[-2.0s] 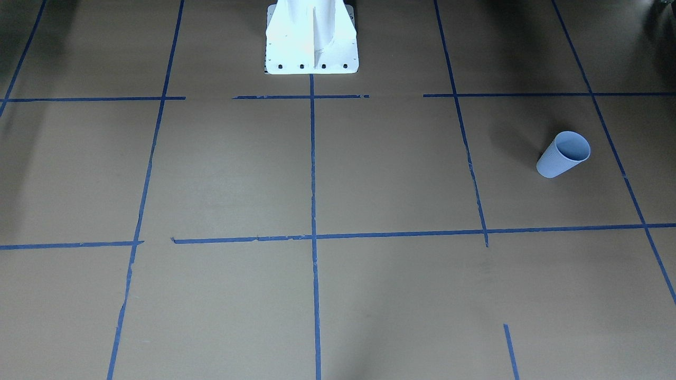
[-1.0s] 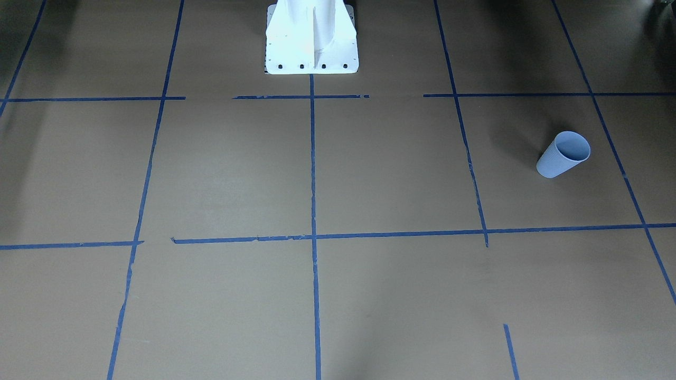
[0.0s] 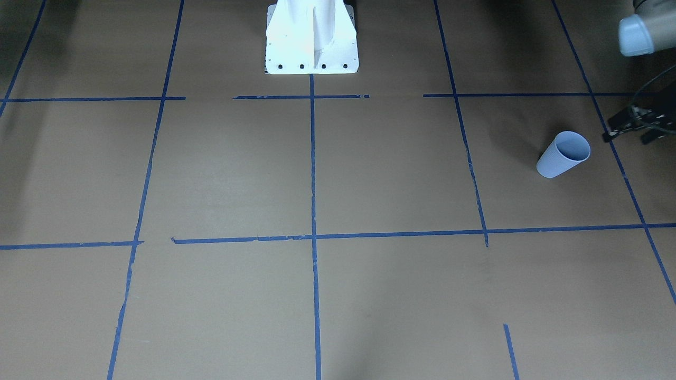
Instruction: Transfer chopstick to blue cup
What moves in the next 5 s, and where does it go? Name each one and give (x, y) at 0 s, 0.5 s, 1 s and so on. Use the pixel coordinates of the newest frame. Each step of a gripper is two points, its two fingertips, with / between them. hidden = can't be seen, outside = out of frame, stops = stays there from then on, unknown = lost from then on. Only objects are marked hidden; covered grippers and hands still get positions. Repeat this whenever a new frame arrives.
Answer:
blue cup: (563, 154) (563, 154) (561, 154) (558, 153) (518, 145) (457, 131) (354, 152) (320, 166) stops
robot's left gripper: (642, 141)/(606, 139) (612, 147)/(579, 145) (601, 147)/(570, 145) (580, 152)/(574, 151) (565, 140)/(563, 140) (479, 127)/(477, 127) (365, 144)/(363, 144) (334, 161)/(332, 161) (335, 162)/(330, 163) (348, 159)/(317, 160) (383, 144)/(344, 145)

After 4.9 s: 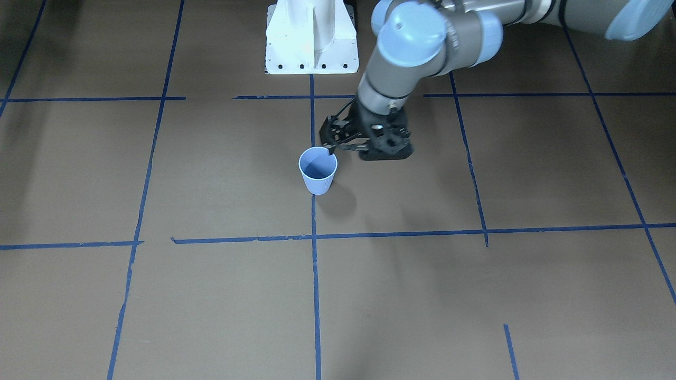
robot's left gripper: (371, 149)/(332, 150) (425, 140)/(384, 138) (450, 140)/(409, 138) (455, 139)/(414, 137) (454, 139)/(413, 137) stops

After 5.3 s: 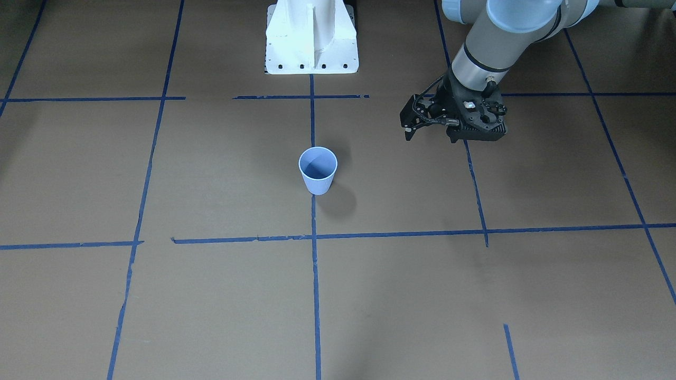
pink chopstick: hidden hidden hidden (44, 174) (137, 167) (230, 159) (312, 154) (317, 162) (322, 171) (325, 176) (325, 176)
robot's left gripper: (450, 139)/(409, 136) (475, 144)/(433, 139) (567, 164)/(519, 154) (666, 176)/(612, 163) outside/(647, 161) outside/(649, 162) outside/(649, 164) outside/(649, 165) outside/(647, 165) outside/(646, 164) outside/(668, 154)
robot's right gripper: outside outside outside (2, 187)/outside (183, 164)/(177, 163) (277, 158)/(271, 157) (318, 152)/(313, 152) (329, 146)/(324, 146) (338, 146)/(320, 146) (344, 139)/(295, 141) (203, 140)/(146, 145)

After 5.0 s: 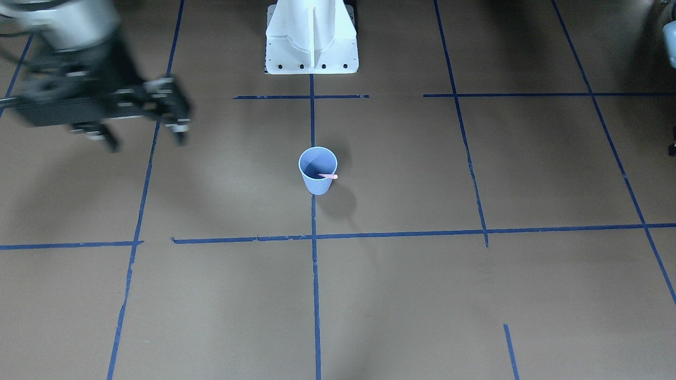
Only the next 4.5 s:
robot's left gripper: outside/(671, 153) outside outside outside outside outside stops
robot's right gripper: (187, 142)/(129, 147) outside outside outside outside stops

